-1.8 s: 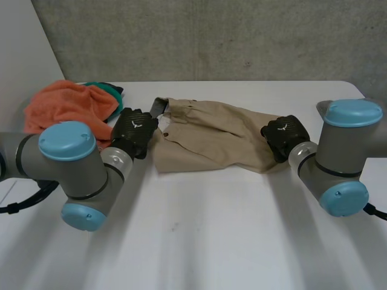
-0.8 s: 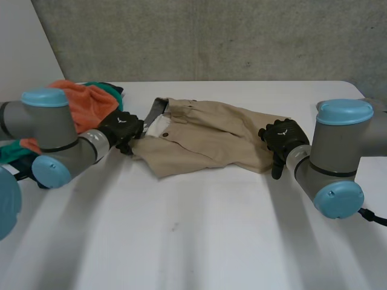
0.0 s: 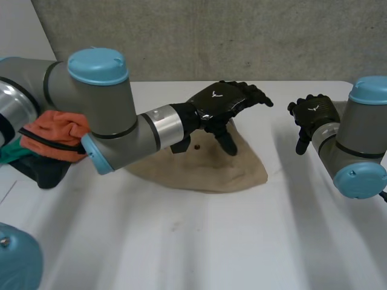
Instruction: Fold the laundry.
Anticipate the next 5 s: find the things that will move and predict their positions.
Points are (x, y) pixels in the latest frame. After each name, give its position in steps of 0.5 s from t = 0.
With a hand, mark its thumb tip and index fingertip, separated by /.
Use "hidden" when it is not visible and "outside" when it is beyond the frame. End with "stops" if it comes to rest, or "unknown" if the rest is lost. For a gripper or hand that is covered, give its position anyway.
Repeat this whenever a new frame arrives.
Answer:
khaki shorts: (190, 151) (189, 150) (190, 142) (174, 115) (161, 140) (160, 165) (175, 102) (184, 62) (191, 94) (201, 146) (206, 166)
left robot hand: (233, 153)/(271, 105) (130, 160)/(149, 117) (123, 125)/(133, 104) outside (128, 79)/(131, 66) (126, 76)/(127, 63) outside outside outside (128, 71)/(135, 14) (130, 174)/(148, 132)
right robot hand: (300, 153)/(290, 111) (265, 189)/(242, 150) (256, 146)/(241, 126) (266, 63)/(257, 50) (261, 73)/(257, 43) (231, 140)/(231, 109) outside outside outside (270, 88)/(268, 30) (287, 155)/(270, 113)

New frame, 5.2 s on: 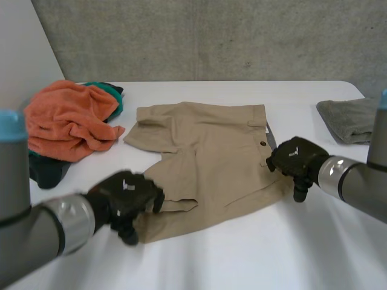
khaki shorts: (206, 166) (203, 164) (204, 159) (203, 169) (205, 171) (207, 169) (214, 176) (222, 185) (222, 134) (221, 66) (200, 83)
left robot hand: (132, 243)/(157, 210) (120, 253)/(146, 218) (118, 213)/(141, 183) (116, 215)/(138, 184) (130, 259)/(157, 221) (134, 261)/(158, 229) (129, 238)/(150, 213) (123, 212)/(140, 193) outside outside (117, 65)/(122, 53)
right robot hand: (299, 200)/(271, 169) (288, 191)/(268, 169) (296, 183)/(279, 165) (293, 183)/(281, 167) (284, 172)/(274, 156) (279, 162)/(271, 146) (293, 179)/(278, 160) (310, 204)/(288, 180) (310, 121)/(296, 103) (305, 12)/(304, 1) (262, 72)/(256, 56)

